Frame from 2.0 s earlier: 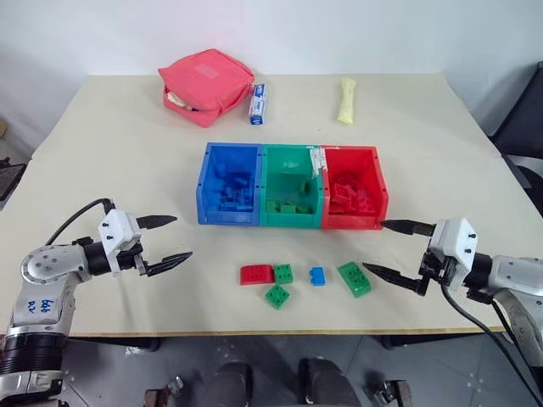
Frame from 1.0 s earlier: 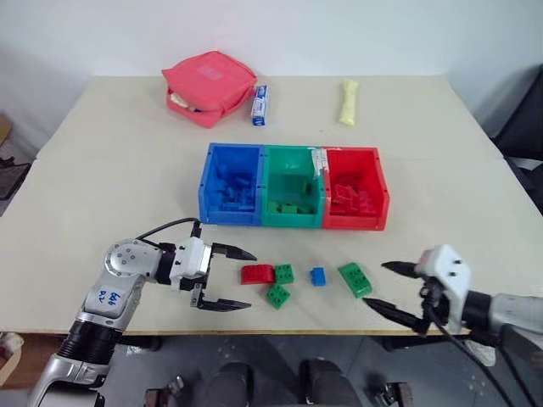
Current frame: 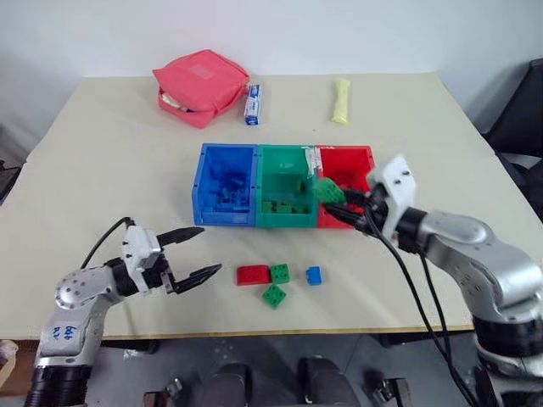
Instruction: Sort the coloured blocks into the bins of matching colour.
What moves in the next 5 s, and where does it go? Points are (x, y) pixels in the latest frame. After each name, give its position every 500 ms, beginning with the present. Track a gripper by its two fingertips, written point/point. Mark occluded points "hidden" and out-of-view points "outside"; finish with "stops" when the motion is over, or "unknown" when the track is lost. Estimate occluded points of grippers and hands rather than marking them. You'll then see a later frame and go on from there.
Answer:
large green block: (328, 192) (285, 186) (287, 186) (290, 187) (288, 187) (285, 187) hidden hidden hidden (281, 186) (285, 186)
small blue block: (313, 276) (313, 276) (315, 276) (317, 276) (303, 258) (280, 229) (235, 194) (221, 182) (217, 194) (221, 194) (224, 194)
left gripper: (204, 229)/(222, 265) (188, 225)/(209, 259) (211, 235)/(223, 275) (235, 245)/(238, 290) (221, 250)/(227, 291) (194, 247)/(209, 284) (163, 242)/(189, 272) (153, 238)/(183, 265) (174, 230)/(199, 261) (213, 237)/(225, 275) (238, 246)/(240, 289)
right gripper: (336, 192)/(324, 206) (306, 168)/(281, 196) (317, 206)/(303, 241) (327, 245)/(325, 285) (310, 240)/(310, 274) (285, 216)/(283, 242) (243, 186)/(237, 205) (231, 171)/(223, 190) (255, 175)/(245, 205) (326, 207)/(317, 247) (354, 241)/(347, 280)

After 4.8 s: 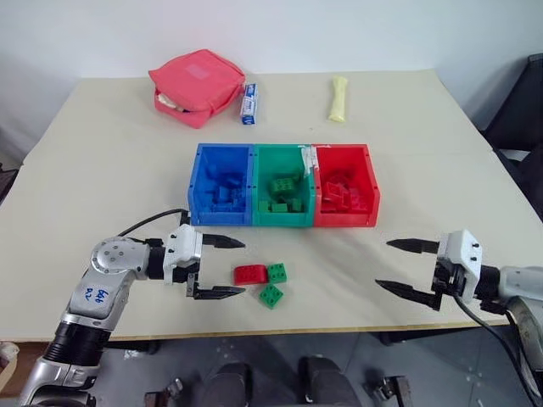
small green square block: (277, 273) (280, 273) (279, 246) (278, 218) (276, 188) (271, 191) (270, 191) (272, 191) (272, 191) (270, 191) (268, 189)
small green square block: (271, 296) (274, 296) (272, 296) (269, 296) (270, 296) (270, 296) (269, 296) (270, 296) (267, 290) (283, 197) (289, 189)
red curved block: (250, 275) (254, 275) (251, 275) (248, 276) (249, 276) (249, 276) (248, 276) (249, 275) (247, 260) stops
left gripper: (246, 245)/(246, 289) (227, 247)/(230, 288) (215, 237)/(225, 276) (203, 228)/(220, 263) (184, 225)/(206, 257) (205, 234)/(219, 271) (223, 245)/(228, 286) (208, 258)/(214, 300) (202, 256)/(210, 297) (191, 228)/(210, 260) (183, 222)/(204, 251)
right gripper: (386, 242)/(375, 281) (307, 240)/(305, 280) (298, 224)/(293, 254) (289, 208)/(282, 228) (292, 163)/(278, 193) (336, 203)/(325, 241) (326, 245)/(326, 288) (277, 265)/(279, 306) (272, 277)/(270, 301) (295, 191)/(285, 208) (313, 174)/(299, 207)

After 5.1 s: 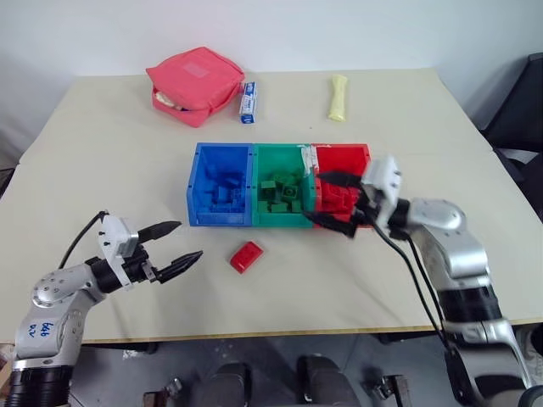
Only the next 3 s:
red curved block: (246, 257) (248, 256) (249, 255) (288, 229) (337, 197) (357, 178) (341, 192)
left gripper: (182, 222)/(203, 251) (211, 231)/(232, 260) (241, 240)/(260, 270) (277, 218)/(295, 243) (325, 188)/(338, 211) (329, 170)/(341, 194) (272, 182)/(281, 219)
right gripper: (316, 176)/(302, 213) (334, 203)/(325, 245) (352, 231)/(347, 278) (378, 236)/(361, 275) (415, 239)/(382, 268) (436, 233)/(395, 254) (400, 231)/(368, 261)

